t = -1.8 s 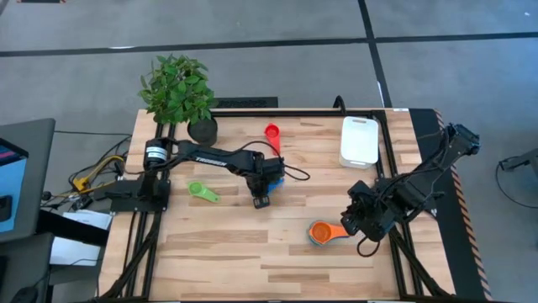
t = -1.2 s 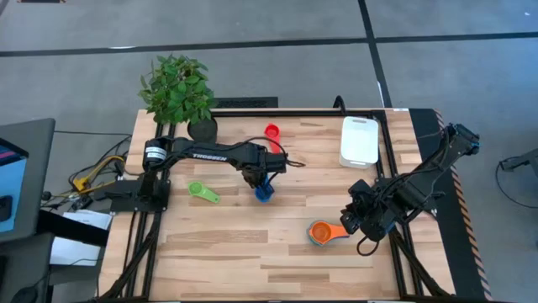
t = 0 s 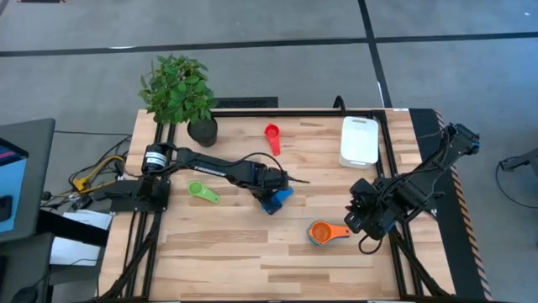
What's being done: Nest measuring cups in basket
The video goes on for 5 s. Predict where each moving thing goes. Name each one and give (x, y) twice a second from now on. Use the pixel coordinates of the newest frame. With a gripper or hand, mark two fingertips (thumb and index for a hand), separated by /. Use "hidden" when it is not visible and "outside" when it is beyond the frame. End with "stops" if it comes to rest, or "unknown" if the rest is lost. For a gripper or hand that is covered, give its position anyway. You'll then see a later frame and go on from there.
blue measuring cup: (276, 199) (317, 213) (335, 221) (330, 233) stops
robot's left gripper: (268, 195)/(269, 196) (309, 205)/(309, 205) (330, 214)/(330, 214) (324, 225)/(324, 225) (319, 222)/(319, 227) (307, 184)/(310, 189) (285, 126)/(287, 130) (286, 122)/(285, 127) (277, 122)/(275, 127) (281, 126)/(280, 127) (280, 125)/(279, 128)
robot's right gripper: (346, 208)/(351, 202) (349, 204)/(353, 200) (354, 204)/(358, 200) (358, 205)/(361, 201) (357, 206)/(362, 201) (356, 206)/(361, 200) (351, 195)/(356, 190) (335, 174)/(341, 172) (332, 167)/(338, 166) (332, 168)/(338, 166) (332, 173)/(337, 172)

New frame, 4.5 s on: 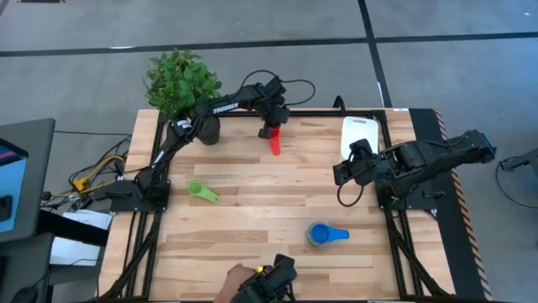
red measuring cup: (273, 138) (273, 138) (277, 139) (297, 143) (325, 174) (336, 203) (335, 222) (333, 233) (330, 234) stops
human hand: (256, 274)/(250, 269) (256, 272)/(250, 268) (254, 286)/(249, 283) outside outside outside outside outside outside outside outside
robot's left gripper: (281, 126)/(280, 127) (280, 125)/(279, 128) (277, 127)/(277, 128) (285, 128)/(285, 128) (312, 175)/(313, 175) (325, 206)/(325, 206) (323, 230)/(323, 230) (320, 231)/(320, 231) (316, 229)/(317, 229) (314, 226)/(320, 230) (309, 216)/(314, 221)
robot's right gripper: (332, 168)/(338, 166) (332, 173)/(337, 172) (333, 177)/(338, 175) (344, 186)/(349, 184) (365, 187)/(368, 184) (369, 181)/(372, 177) stops

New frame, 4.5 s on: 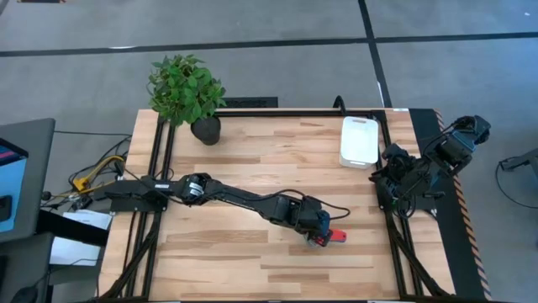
green measuring cup: hidden hidden hidden (203, 192) (203, 192) (203, 192) (203, 192) (203, 192) (205, 190) (207, 188) (229, 183)
robot's left gripper: (314, 226)/(320, 230) (309, 216)/(314, 221) (269, 197)/(273, 204) (268, 195)/(269, 202) (254, 190)/(255, 195) (227, 192)/(227, 197) (208, 187)/(208, 192) (201, 172)/(203, 175) (194, 179)/(197, 182) (196, 183)/(198, 185) (217, 187)/(218, 187)
robot's right gripper: (369, 181)/(371, 176) (368, 181)/(371, 176) (366, 180)/(369, 176) (361, 182)/(365, 179) (359, 181)/(363, 177) (352, 171)/(357, 168) (347, 164)/(352, 162) (339, 159)/(345, 158) (334, 161)/(340, 159) (336, 165)/(342, 163) (349, 179)/(354, 176)

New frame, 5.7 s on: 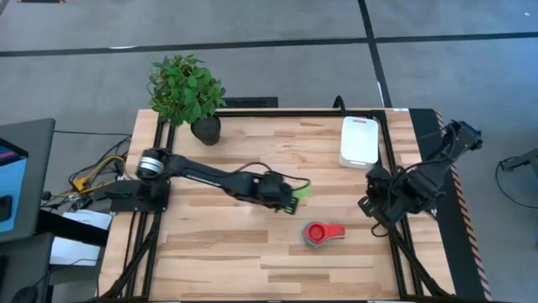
green measuring cup: (295, 195) (330, 213) (331, 229) (327, 232) stops
robot's left gripper: (283, 199)/(283, 199) (315, 214)/(315, 214) (317, 228)/(317, 228) (315, 225)/(316, 227) (314, 226)/(317, 229) (310, 216)/(313, 219) (324, 197)/(326, 200) (324, 208)/(326, 211) (324, 216)/(326, 219) (327, 212)/(328, 215) (305, 179)/(307, 182)
robot's right gripper: (366, 191)/(371, 187) (370, 199)/(375, 194) (373, 206)/(377, 201) (369, 209)/(375, 203) (366, 211)/(372, 203) (358, 250)/(357, 243) (346, 243)/(346, 242) (344, 255)/(344, 255) (339, 241)/(339, 240) (338, 236)/(339, 234) (318, 242)/(319, 229)

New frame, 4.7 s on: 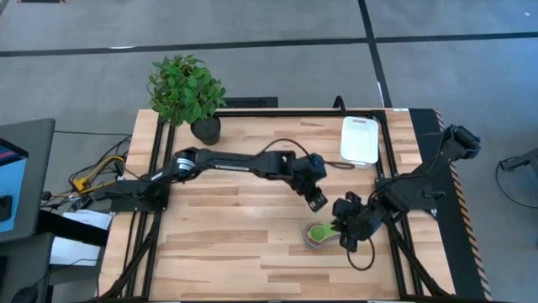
blue measuring cup: (323, 233) (323, 233) (323, 233) (323, 233) (323, 233) (323, 233) (324, 237) (323, 239) (328, 234) (339, 196) (349, 159)
red measuring cup: (324, 231) (324, 231) (324, 231) (324, 231) (324, 233) (324, 233) (326, 236) (324, 238) (329, 233) (339, 196) (350, 159)
green measuring cup: (325, 231) (326, 231) (326, 231) (326, 231) (326, 231) (326, 232) (328, 235) (325, 236) (330, 231) (340, 194) (351, 158)
orange measuring cup: (323, 234) (323, 234) (323, 234) (323, 234) (323, 234) (323, 234) (324, 237) (322, 240) (327, 235) (338, 197) (348, 159)
teal measuring cup: (322, 235) (322, 235) (322, 235) (322, 235) (322, 235) (322, 235) (324, 238) (321, 242) (326, 237) (337, 198) (347, 159)
robot's left gripper: (321, 198)/(323, 200) (296, 175)/(297, 178) (287, 167)/(288, 170) (259, 185)/(260, 188) (242, 188)/(244, 190) (241, 186)/(244, 188) (240, 189)/(243, 190) (240, 187)/(242, 188) (239, 185)/(242, 186) stops
robot's right gripper: (332, 231)/(333, 226) (314, 241)/(316, 226) (313, 228)/(317, 215) (314, 226)/(314, 213) (312, 229)/(310, 214) (315, 233)/(310, 220) (316, 235)/(311, 225) (314, 232)/(312, 227) (317, 227)/(316, 223) (322, 199)/(322, 194) (336, 141)/(339, 138)

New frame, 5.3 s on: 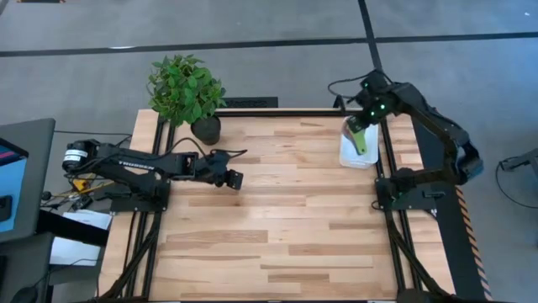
green measuring cup: (357, 136) (354, 138) (351, 140) (347, 140) (350, 139) (357, 137) (359, 137) hidden hidden hidden (356, 135)
robot's left gripper: (239, 178)/(242, 179) (239, 174)/(241, 175) (238, 171)/(241, 172) (233, 174)/(236, 175) (233, 175)/(236, 176) (233, 174)/(236, 175) (235, 173)/(238, 174) (235, 150)/(237, 151) (215, 158)/(215, 158) (217, 179)/(217, 179) (208, 192)/(208, 192)
robot's right gripper: (355, 124)/(360, 122) (355, 123)/(360, 122) (353, 129)/(358, 128) (346, 131)/(350, 129) (353, 130)/(357, 128) (351, 131)/(361, 128) (348, 129)/(358, 126) (304, 131)/(307, 128) (298, 147)/(298, 147) (316, 159)/(316, 159) (325, 171)/(325, 171)

